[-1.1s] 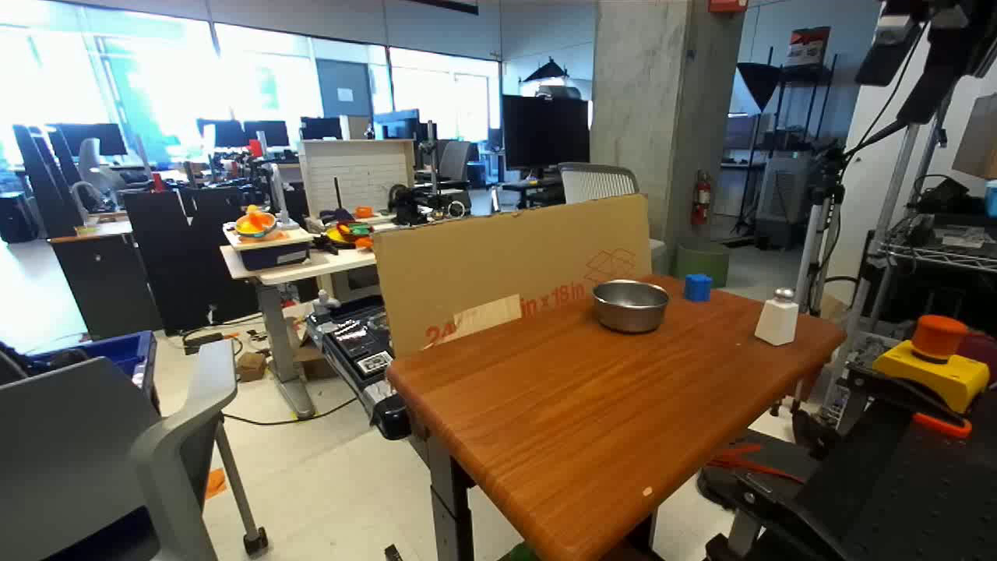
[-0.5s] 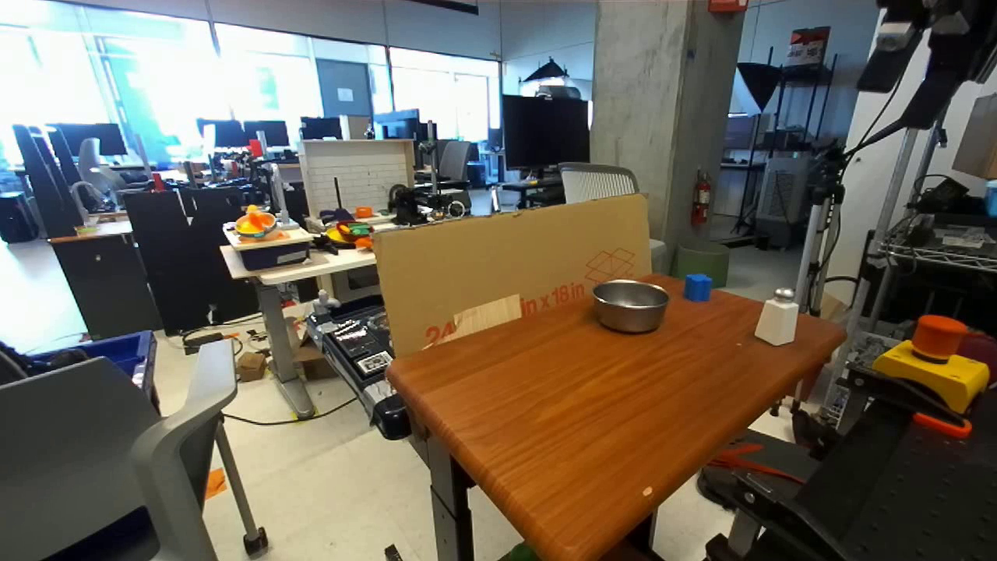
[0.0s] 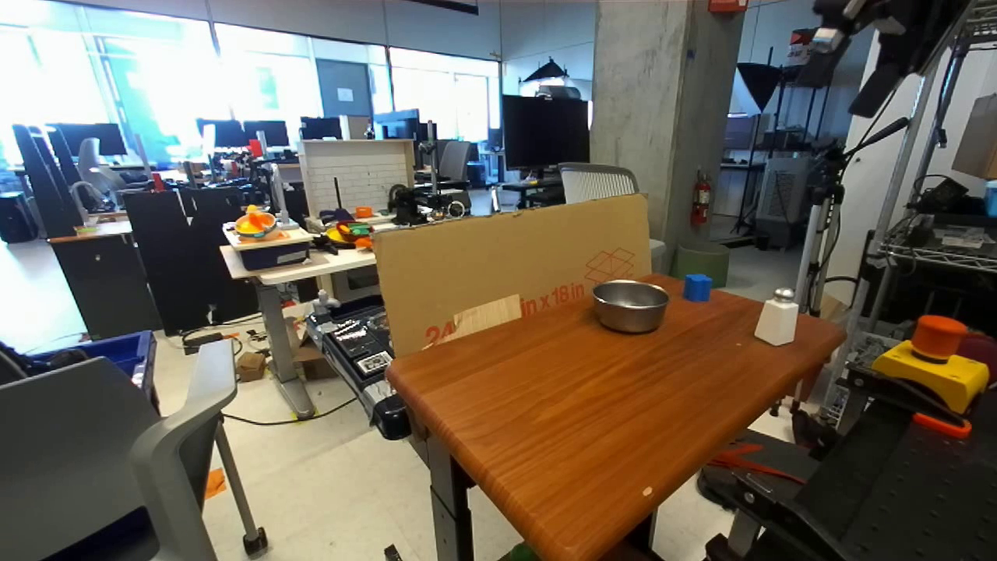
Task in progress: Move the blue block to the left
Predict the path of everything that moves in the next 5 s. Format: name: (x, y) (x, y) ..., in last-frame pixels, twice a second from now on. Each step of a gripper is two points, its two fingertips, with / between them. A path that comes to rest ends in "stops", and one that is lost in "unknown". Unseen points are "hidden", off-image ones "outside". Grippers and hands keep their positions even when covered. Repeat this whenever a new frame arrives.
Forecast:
blue block: (698, 287) (698, 287) (698, 287) (698, 287) (698, 287) (697, 287) (689, 280) (674, 258) (665, 268) (663, 328) (660, 371)
gripper: (859, 114)/(811, 89) (808, 155)/(756, 151) (785, 186)/(736, 187) (760, 228)/(713, 230) (740, 258)/(695, 262) (715, 280)/(676, 286) (702, 278)/(683, 280) (686, 228)/(666, 230) (666, 278)/(647, 283) (663, 335)/(645, 347) (658, 362)/(642, 376)

